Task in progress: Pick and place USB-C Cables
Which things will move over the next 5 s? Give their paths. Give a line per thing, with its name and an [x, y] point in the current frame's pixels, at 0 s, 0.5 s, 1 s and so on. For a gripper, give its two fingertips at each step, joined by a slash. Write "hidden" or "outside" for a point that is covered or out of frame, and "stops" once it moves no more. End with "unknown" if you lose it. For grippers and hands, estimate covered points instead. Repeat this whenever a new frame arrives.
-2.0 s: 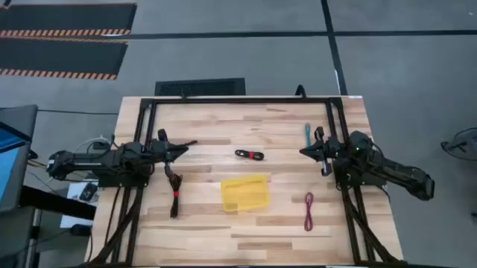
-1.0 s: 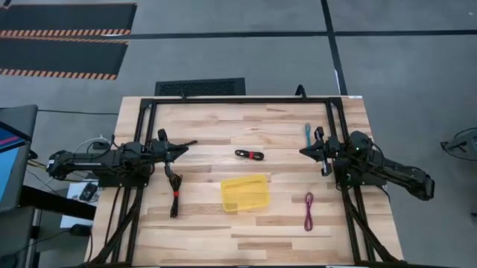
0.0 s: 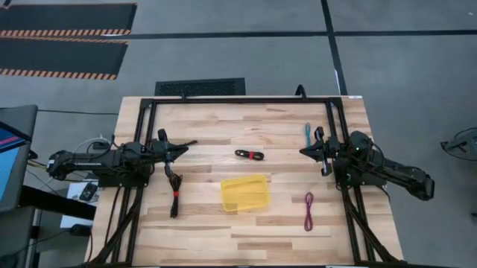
thin black cable: [186, 145] [186, 145] [186, 145] [186, 145] [186, 145] [186, 145] [186, 145] [186, 145] [187, 145] [188, 143] [203, 141]
robot's left gripper: [188, 149]/[188, 149] [188, 147]/[188, 147] [183, 134]/[183, 134] [180, 128]/[180, 128] [181, 125]/[183, 127] [190, 125]/[194, 129] [190, 131]/[196, 136] [187, 133]/[194, 138] [184, 138]/[190, 144] [192, 142]/[193, 143] [206, 139]/[206, 139]
robot's right gripper: [300, 153]/[300, 152] [300, 153]/[300, 152] [302, 145]/[303, 144] [303, 130]/[304, 129] [297, 133]/[298, 131] [294, 133]/[295, 128] [288, 141]/[291, 135] [284, 140]/[287, 134] [279, 148]/[282, 143] [270, 151]/[274, 146] [265, 153]/[268, 148]

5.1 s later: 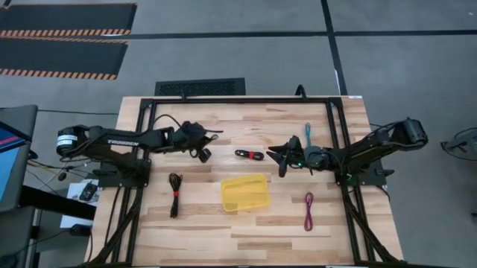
thin black cable: [206, 141] [227, 156] [235, 166] [243, 176] [251, 187] stops
teal cable: [308, 138] [308, 138] [308, 138] [308, 138] [308, 138] [308, 138] [308, 138] [308, 138] [308, 138] [308, 138] [288, 143]
robot's left gripper: [211, 140]/[211, 140] [230, 152]/[230, 152] [239, 169]/[239, 170] [244, 183]/[244, 184] [247, 176]/[248, 183] [237, 143]/[240, 151] [232, 134]/[235, 141] [232, 142]/[235, 149] [226, 139]/[229, 146] [228, 139]/[231, 147] [231, 142]/[233, 150]
robot's right gripper: [266, 153]/[268, 149] [268, 151]/[270, 147] [263, 155]/[266, 151] [264, 156]/[266, 154] [269, 149]/[271, 147] [288, 141]/[293, 138] [302, 143]/[313, 139] [300, 146]/[310, 143] [300, 147]/[310, 143] [304, 147]/[310, 144] [292, 148]/[293, 147]

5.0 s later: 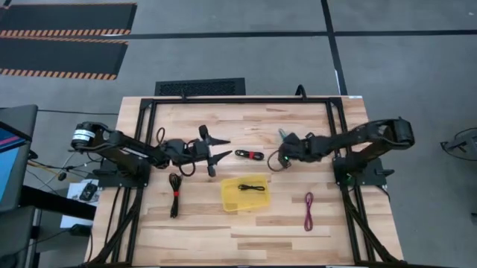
teal cable: [288, 143] [262, 152] [254, 161] [253, 169] [252, 167] [252, 167] [252, 167] [253, 168] [253, 167] [246, 170] [246, 181]
robot's left gripper: [231, 142]/[233, 150] [241, 147]/[243, 154] [249, 158]/[249, 166] [250, 163]/[250, 169] [250, 167]/[249, 173] [250, 167]/[248, 177] [252, 166]/[250, 175] [252, 169]/[252, 169] [251, 163]/[251, 163] [243, 170]/[243, 170] [247, 185]/[247, 185]
robot's right gripper: [292, 148]/[293, 147] [266, 158]/[266, 158] [257, 167]/[258, 166] [257, 173]/[257, 172] [255, 170]/[255, 169] [255, 169]/[255, 169] [254, 169]/[255, 169] [255, 171]/[255, 170] [265, 167]/[268, 161] [276, 167]/[281, 161] [276, 177]/[279, 171]

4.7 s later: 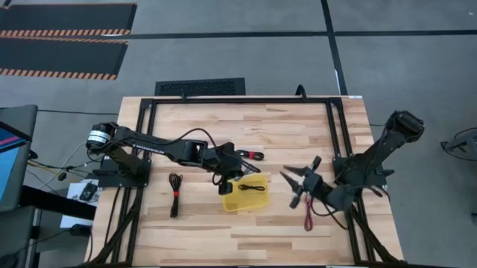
teal cable: [245, 171] [247, 188] [245, 195] [244, 199] stops
short black cable bundle with red strap: [250, 155] [250, 155] [250, 155] [250, 155] [250, 155] [250, 155] [249, 154] [250, 152] [246, 151] [246, 167] [249, 194]
robot's left gripper: [242, 174]/[242, 174] [244, 185]/[244, 185] [244, 184]/[244, 187] [248, 170]/[247, 176] [254, 150]/[253, 155] [248, 146]/[248, 151] [247, 147]/[247, 157] [245, 151]/[245, 153] [239, 148]/[239, 149] [242, 171]/[242, 173] [245, 197]/[245, 199]
robot's right gripper: [280, 172]/[284, 166] [275, 173]/[278, 167] [276, 170]/[279, 165] [286, 169]/[293, 162] [287, 169]/[294, 162] [283, 168]/[291, 161] [281, 169]/[289, 162] [278, 169]/[285, 162] [280, 161]/[288, 155] [276, 164]/[283, 158] [276, 163]/[284, 156]

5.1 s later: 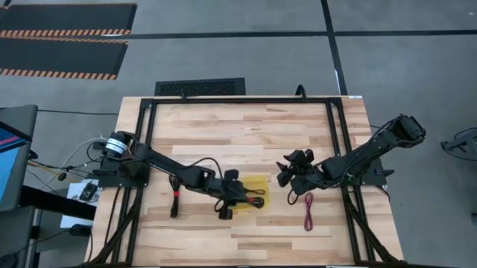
short black cable bundle with red strap: [250, 199] [245, 186] [244, 183] stops
long black cable bundle with red strap: [175, 195] [175, 195] [175, 195] [175, 195] [175, 195] [175, 195] [175, 190] [193, 189] [213, 188] [233, 186] [243, 188]
robot's left gripper: [243, 198]/[243, 200] [242, 182]/[243, 186] [234, 166]/[234, 176] [194, 157]/[199, 166] [171, 177]/[179, 183] [175, 180]/[180, 186] [184, 180]/[185, 181] [207, 179]/[207, 179] [228, 189]/[228, 190] [247, 183]/[247, 183] [262, 189]/[262, 190]
robot's right gripper: [276, 163]/[283, 156] [275, 163]/[283, 157] [275, 163]/[283, 157] [276, 160]/[283, 154] [275, 151]/[282, 145] [270, 148]/[277, 142] [263, 151]/[270, 145] [261, 157]/[268, 151] [261, 158]/[267, 151] [262, 159]/[269, 152] [272, 166]/[278, 160]

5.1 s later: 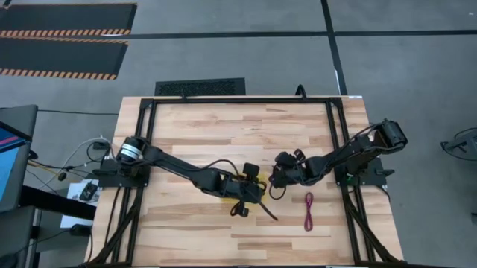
purple cable: [309, 211] [309, 211] [309, 211] [309, 211] [309, 211] [309, 211] hidden hidden hidden hidden [291, 198]
robot's left gripper: [262, 189]/[261, 190] [261, 188]/[259, 193] [262, 182]/[262, 188] [251, 166]/[251, 173] [235, 164]/[235, 171] [236, 158]/[237, 164] [236, 157]/[237, 163] [235, 154]/[236, 160] stops
robot's right gripper: [272, 167]/[278, 161] [272, 169]/[279, 162] [273, 168]/[280, 162] [278, 165]/[286, 159] [274, 166]/[281, 159] [285, 177]/[292, 170] [299, 189]/[307, 182] [300, 207]/[308, 200] [309, 214]/[317, 208] [306, 214]/[309, 211] [289, 201]/[289, 200]

